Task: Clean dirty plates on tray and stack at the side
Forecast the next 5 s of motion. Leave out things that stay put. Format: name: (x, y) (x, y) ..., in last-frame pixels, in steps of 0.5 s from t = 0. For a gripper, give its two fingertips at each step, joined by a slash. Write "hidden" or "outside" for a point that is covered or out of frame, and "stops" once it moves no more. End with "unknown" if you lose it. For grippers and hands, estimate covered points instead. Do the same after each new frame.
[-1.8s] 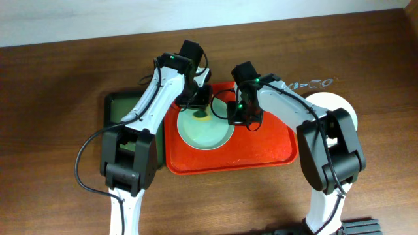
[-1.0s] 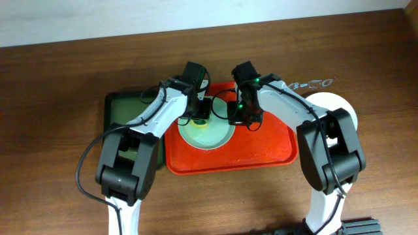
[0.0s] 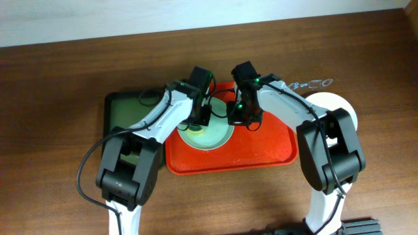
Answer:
light green plate: (206, 123) (206, 123) (206, 123) (206, 123) (205, 121) (199, 109) (178, 103) (151, 100) (143, 97) (150, 98) (153, 99)
green and yellow sponge: (196, 125) (195, 135) (146, 115) (140, 132) (140, 131) (140, 131) (140, 131) (140, 131) (140, 131) hidden hidden
robot's left gripper: (198, 121)/(198, 121) (201, 133)/(201, 133) (152, 111)/(153, 111) (129, 133)/(143, 131) (77, 108)/(111, 94) stops
robot's right gripper: (233, 124)/(233, 124) (232, 124)/(234, 124) (226, 123)/(239, 124) (227, 123)/(238, 124) (231, 124)/(234, 124) (233, 120)/(234, 120) (197, 101)/(198, 101) (184, 91)/(184, 91) (174, 87)/(174, 87) (177, 90)/(177, 90) (178, 89)/(178, 89)

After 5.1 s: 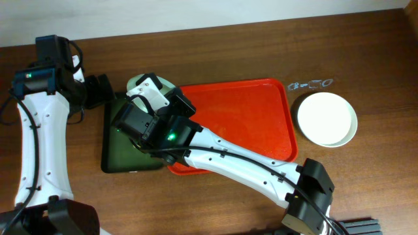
light green plate: (153, 99) (154, 99) (163, 99) (199, 104) (251, 101) (314, 106) (336, 116) (327, 119) stops
robot's right gripper: (178, 89)/(178, 89) (179, 90)/(179, 90) (183, 88)/(183, 88) (229, 101)/(229, 101) (281, 102)/(282, 102) (350, 117)/(351, 117) (365, 131)/(365, 131) (351, 127)/(371, 143) (309, 126)/(329, 131) (280, 123)/(310, 124) (279, 120)/(309, 121)

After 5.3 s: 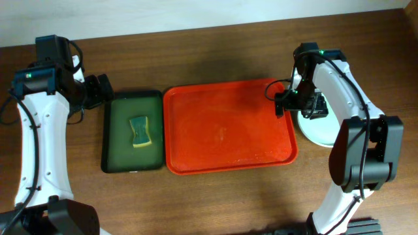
robot's right gripper: (278, 117)/(309, 118) (278, 117)/(309, 118) (270, 103)/(305, 98) (307, 120)/(352, 113) (330, 166)/(378, 156) (307, 152)/(349, 140) (295, 132)/(334, 120) (277, 136)/(309, 126) (272, 143)/(304, 133) stops

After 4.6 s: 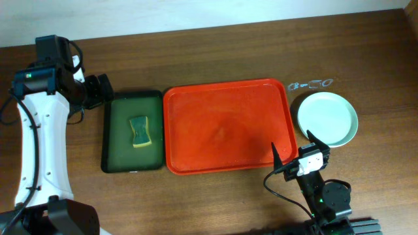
robot's left gripper: (78, 108)/(111, 94) (78, 108)/(111, 94) (78, 108)/(111, 94) (45, 108)/(88, 91) (41, 167)/(88, 147) (63, 191)/(107, 178) (34, 174)/(85, 168) (72, 154)/(112, 148) (99, 160)/(131, 153) (101, 157)/(136, 155) (101, 157)/(136, 155)

